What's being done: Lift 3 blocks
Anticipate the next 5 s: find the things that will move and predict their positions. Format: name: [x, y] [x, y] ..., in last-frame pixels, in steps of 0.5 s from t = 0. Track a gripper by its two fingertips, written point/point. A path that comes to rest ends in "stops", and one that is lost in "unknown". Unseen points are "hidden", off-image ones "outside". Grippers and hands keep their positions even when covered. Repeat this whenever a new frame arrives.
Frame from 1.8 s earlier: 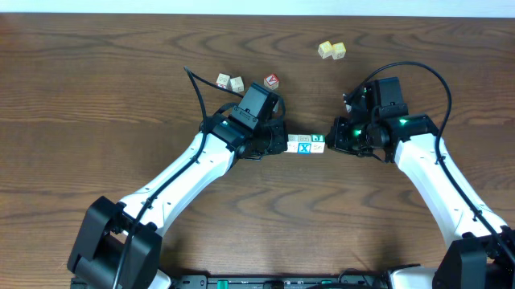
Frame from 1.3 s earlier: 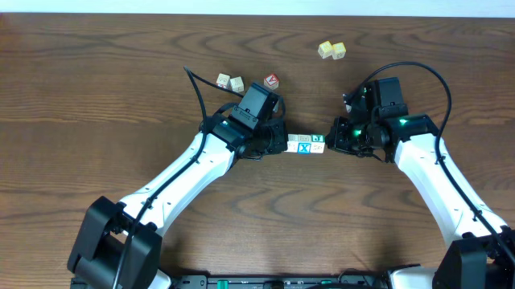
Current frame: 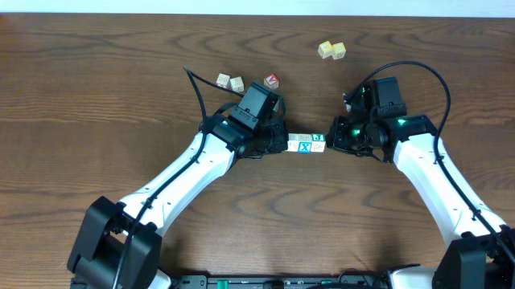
plain white block: [293, 143] [292, 147] [291, 151] [292, 158] [295, 168] stops
white block with blue X: [305, 143] [304, 147] [304, 151] [303, 156] [303, 163] [306, 166] stops
white block with green J: [318, 143] [317, 147] [316, 150] [314, 154] [311, 157] [316, 163] [320, 168] stops
robot's left gripper: [282, 140]/[283, 140] [282, 142]/[283, 142] [282, 145]/[283, 145] [283, 152]/[284, 152] [289, 167]/[290, 167] [290, 169]/[291, 169] [287, 169]/[288, 169] [287, 169]/[288, 168] [270, 156]/[271, 156] [207, 147]/[230, 140] [186, 165]/[218, 155]
robot's right gripper: [325, 139]/[325, 139] [324, 139]/[324, 139] [323, 147]/[323, 147] [322, 154]/[322, 154] [316, 151]/[316, 151] [317, 152]/[317, 152] [328, 167]/[328, 167] [328, 167]/[328, 167] [337, 171]/[337, 171] [353, 170]/[362, 173] [345, 206]/[387, 213]

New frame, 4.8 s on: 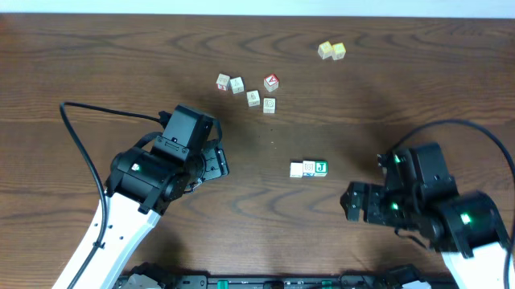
robot's left gripper: [187, 164]/[218, 155] [186, 165]/[218, 155] [186, 165]/[218, 155] [186, 165]/[218, 155] [186, 165]/[218, 155] [186, 165]/[218, 155] [186, 165]/[218, 155] [183, 163]/[216, 155] [144, 164]/[178, 162] [128, 173]/[162, 169] [132, 164]/[162, 159]
robot's right gripper: [342, 201]/[384, 207] [345, 206]/[387, 213] [368, 171]/[413, 176] [381, 172]/[427, 172] [377, 161]/[421, 161] stops

